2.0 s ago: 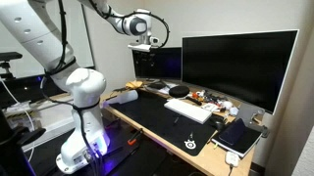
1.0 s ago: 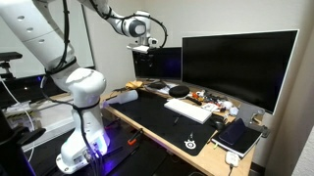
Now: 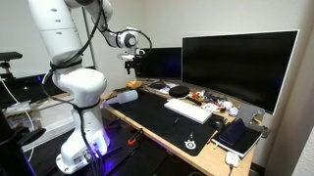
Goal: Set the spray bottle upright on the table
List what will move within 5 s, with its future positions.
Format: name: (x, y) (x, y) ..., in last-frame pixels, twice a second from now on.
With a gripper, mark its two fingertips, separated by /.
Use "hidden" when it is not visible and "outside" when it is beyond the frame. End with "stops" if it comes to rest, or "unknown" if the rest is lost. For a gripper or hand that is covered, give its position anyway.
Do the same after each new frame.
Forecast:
gripper: (138, 76)/(129, 74) (133, 83)/(125, 80) (130, 84)/(123, 82) (125, 87)/(118, 85) (114, 91)/(107, 89) (112, 93)/(105, 91) (114, 94)/(108, 91) (113, 100)/(108, 96) (113, 104)/(109, 100) (112, 105)/(109, 103) (107, 106)/(106, 105)

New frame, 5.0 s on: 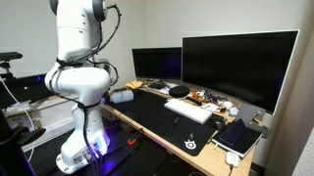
translucent spray bottle: (116, 98) (115, 92) (117, 84) (121, 82) (123, 84) (123, 82) (127, 73) (133, 72) (138, 76) (141, 79) (142, 83)
gripper: (107, 106)/(106, 105) (104, 100)/(103, 99) (105, 87)/(105, 87) (110, 84)/(110, 83) (110, 84)/(110, 83) (111, 82)/(111, 81) (114, 70)/(114, 69) (122, 67)/(122, 66) (129, 68)/(130, 67) (134, 70)/(134, 70) (135, 75)/(136, 75)

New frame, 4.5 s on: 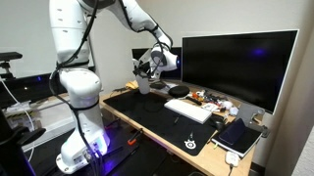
translucent spray bottle: (141, 79) (142, 83) (143, 88) stops
gripper: (134, 70)/(134, 69) (135, 75)/(136, 74) (137, 77)/(137, 76) (137, 78)/(137, 77) (135, 79)/(139, 76) (136, 80)/(142, 75) (135, 81)/(141, 75) (134, 83)/(140, 78) (137, 82)/(143, 77) (139, 83)/(145, 78) (142, 84)/(148, 79)

